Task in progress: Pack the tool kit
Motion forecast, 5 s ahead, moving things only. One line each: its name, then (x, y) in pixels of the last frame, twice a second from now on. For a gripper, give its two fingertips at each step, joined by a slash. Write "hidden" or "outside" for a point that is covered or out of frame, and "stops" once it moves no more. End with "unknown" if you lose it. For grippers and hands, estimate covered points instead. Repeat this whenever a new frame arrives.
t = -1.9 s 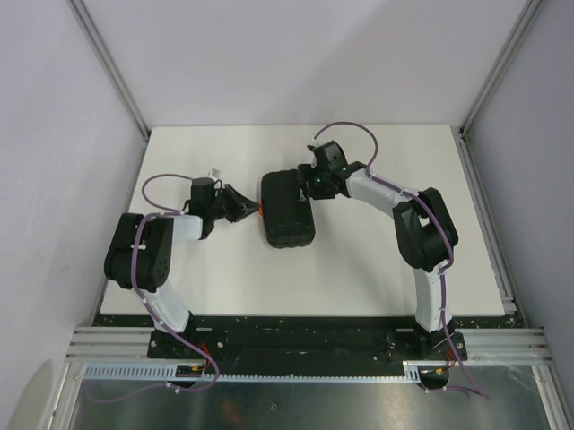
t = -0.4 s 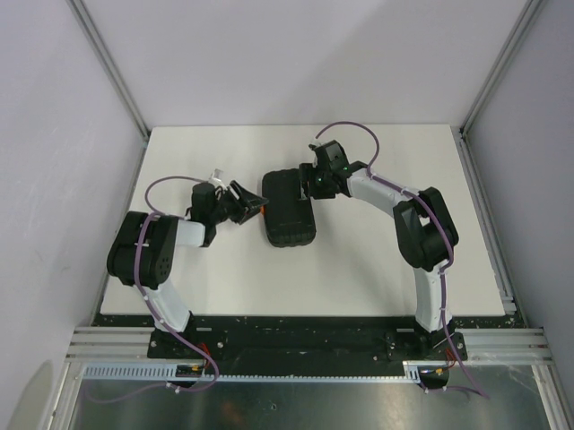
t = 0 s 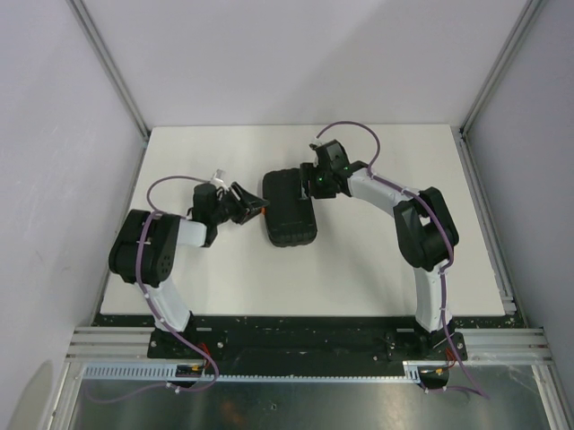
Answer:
robot's left gripper: (262, 209)/(268, 202) (265, 206)/(275, 199) (265, 205)/(272, 201) (266, 205)/(272, 201) (266, 205)/(272, 201) (265, 207)/(275, 202) (268, 207)/(274, 204) (277, 196)/(277, 196) (266, 205)/(279, 199) (256, 213)/(275, 203) (271, 225)/(285, 216)

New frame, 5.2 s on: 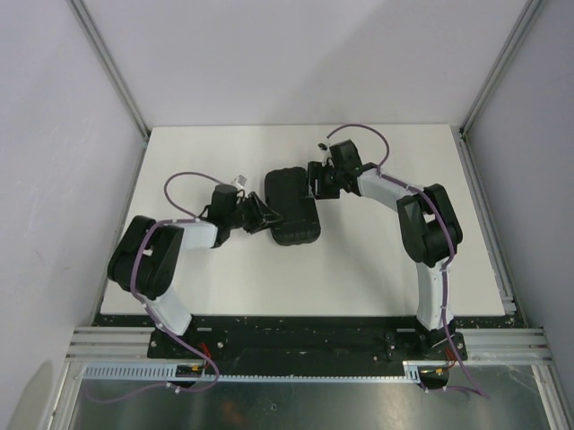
robot's left gripper: (275, 222)/(281, 218) (269, 225)/(278, 219) (266, 228)/(282, 220) (269, 227)/(283, 219) (270, 224)/(282, 217) (271, 220)/(283, 215) (274, 217)/(285, 213) (275, 201)/(294, 196) (255, 208)/(277, 198) (260, 219)/(273, 210) (256, 224)/(269, 214)
robot's right gripper: (301, 198)/(315, 199) (298, 200)/(312, 201) (297, 202)/(314, 203) (300, 208)/(310, 211) (304, 207)/(312, 211) (306, 208)/(315, 213) (309, 207)/(317, 212) (310, 206)/(318, 210) (311, 208)/(332, 211) stops

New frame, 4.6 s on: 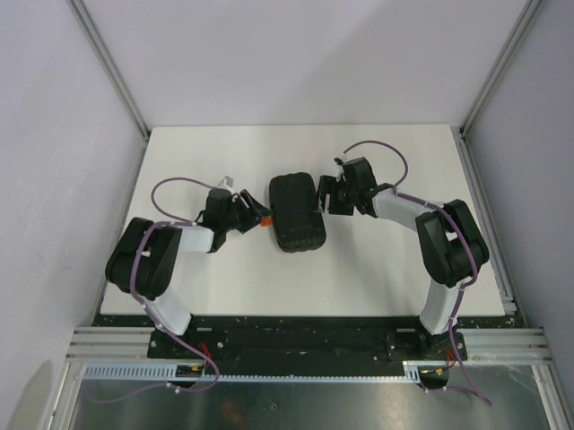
robot's left gripper: (261, 219)/(271, 211) (254, 225)/(266, 215) (258, 223)/(264, 217) (261, 219)/(264, 217) (262, 213)/(262, 213) (269, 208)/(270, 207) (269, 206)/(269, 206) (269, 206)/(269, 206) (273, 212)/(273, 212) stops
robot's right gripper: (311, 209)/(329, 211) (312, 209)/(328, 212) (311, 210)/(327, 212) (311, 210)/(326, 212) (311, 209)/(325, 212) (311, 209)/(325, 212) (311, 209)/(325, 211) (310, 204)/(330, 204) (287, 180)/(315, 173) (289, 203)/(315, 192) (304, 199)/(331, 192)

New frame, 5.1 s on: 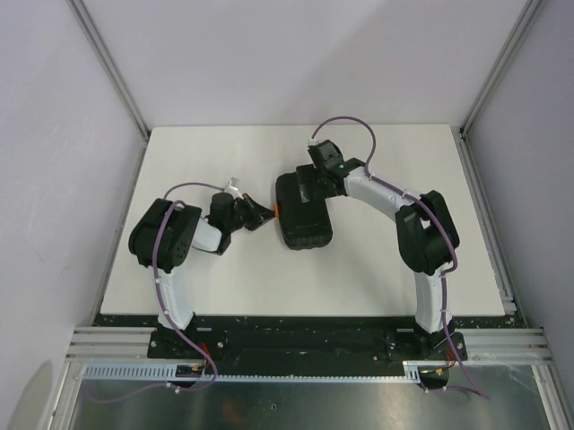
robot's left gripper: (277, 213)/(277, 213) (276, 211)/(276, 211) (280, 211)/(280, 211) (280, 212)/(281, 211) (280, 211)/(282, 210) (282, 210)/(282, 210) (282, 209)/(282, 209) (281, 211)/(283, 210) (281, 212)/(283, 210) (284, 210)/(285, 209) (283, 208)/(286, 206)

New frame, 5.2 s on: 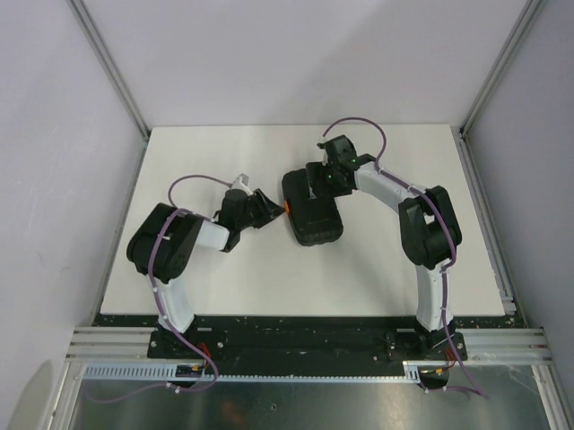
black tool case with orange latch: (312, 207) (311, 206) (310, 206) (313, 203) (314, 198) (304, 201) (290, 211) (278, 224) (274, 233) (274, 238) (274, 238)
robot's left gripper: (278, 213)/(286, 209) (276, 215)/(284, 210) (276, 215)/(284, 210) (282, 213)/(290, 208) (284, 210)/(292, 206) (285, 216)/(291, 214) (289, 210)/(297, 209) (252, 214)/(264, 209) (235, 240)/(253, 227) (234, 249)/(247, 236) (235, 256)/(249, 241)
robot's right gripper: (309, 204)/(330, 201) (308, 203)/(329, 201) (307, 202)/(328, 200) (308, 199)/(329, 196) (307, 196)/(327, 191) (302, 196)/(321, 190) (288, 203)/(305, 198) (274, 219)/(290, 217) (275, 224)/(290, 223) (276, 228)/(290, 228) (277, 228)/(291, 228)

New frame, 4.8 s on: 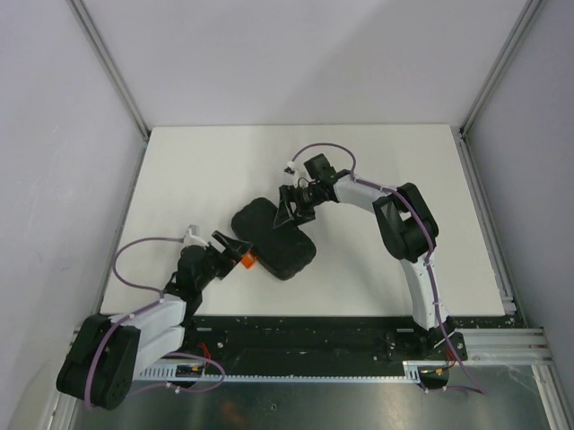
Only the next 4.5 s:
black tool case with orange latch: (274, 238) (276, 238) (280, 236) (284, 236) (287, 236) (290, 237) stops
robot's left gripper: (236, 257)/(249, 243) (241, 241)/(256, 227) (253, 222)/(256, 219) (255, 220)/(259, 217) (259, 216)/(264, 213) (267, 214)/(272, 212) (274, 210)/(280, 208) (311, 209)/(313, 209) (281, 207)/(299, 202) (263, 254)/(282, 247)
robot's right gripper: (276, 229)/(290, 229) (278, 229)/(291, 230) (287, 227)/(300, 230) (289, 229)/(302, 233) (292, 229)/(305, 235) (299, 231)/(312, 236) (307, 228)/(321, 231) (307, 223)/(321, 226) stops

